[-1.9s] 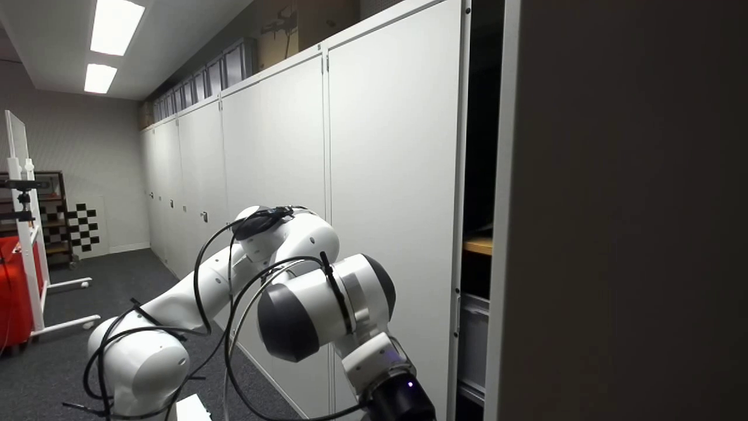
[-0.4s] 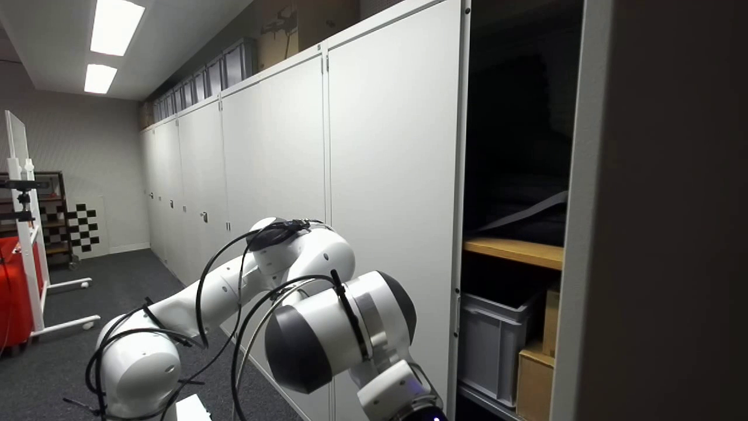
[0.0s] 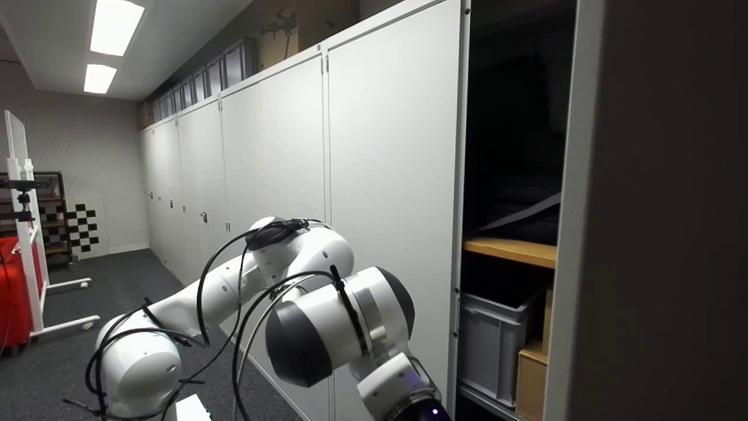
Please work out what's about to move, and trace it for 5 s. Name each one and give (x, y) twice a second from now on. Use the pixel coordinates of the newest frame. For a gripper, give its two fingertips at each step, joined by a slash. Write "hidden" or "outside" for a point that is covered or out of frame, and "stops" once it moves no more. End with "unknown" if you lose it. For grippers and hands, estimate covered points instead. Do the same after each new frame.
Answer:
gripper: outside outside (485, 381)/(509, 363) (478, 338)/(493, 325) (471, 316)/(483, 306) (470, 313)/(482, 304) (472, 318)/(485, 308) (486, 337)/(497, 328) (506, 364)/(508, 363) outside outside

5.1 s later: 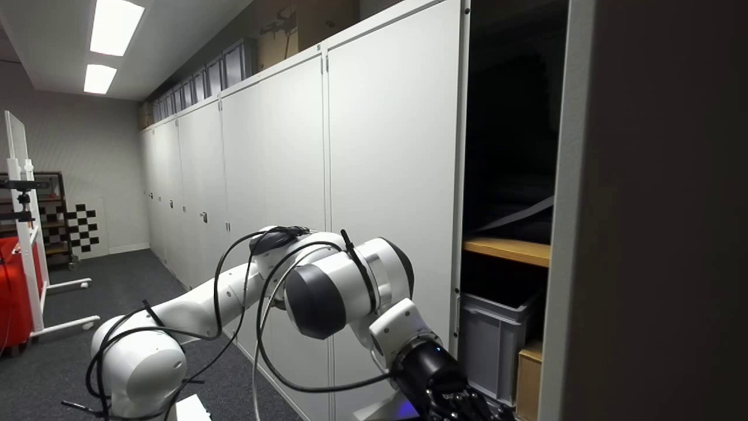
gray cabinet door: (651, 216) (659, 217) (684, 222) (717, 240) (742, 354) hidden hidden hidden hidden hidden hidden

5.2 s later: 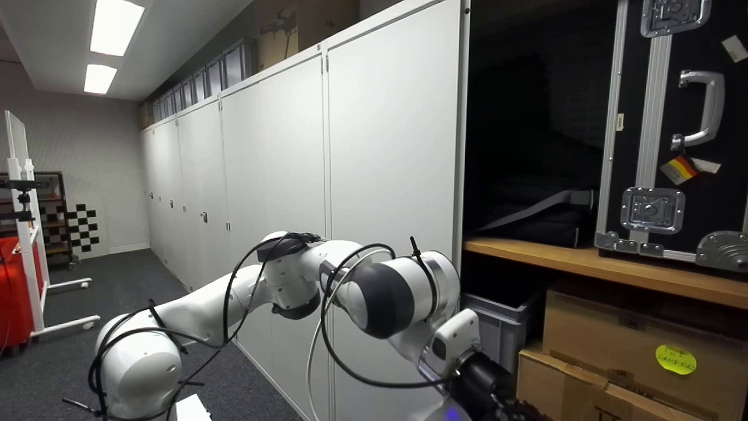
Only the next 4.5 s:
gripper: outside (556, 377)/(556, 377) (518, 313)/(518, 313) (486, 271)/(486, 271) (465, 261)/(465, 261) (437, 282)/(437, 282) (407, 314)/(407, 314) (377, 331)/(377, 331) (353, 346)/(353, 346) (350, 346)/(349, 346)

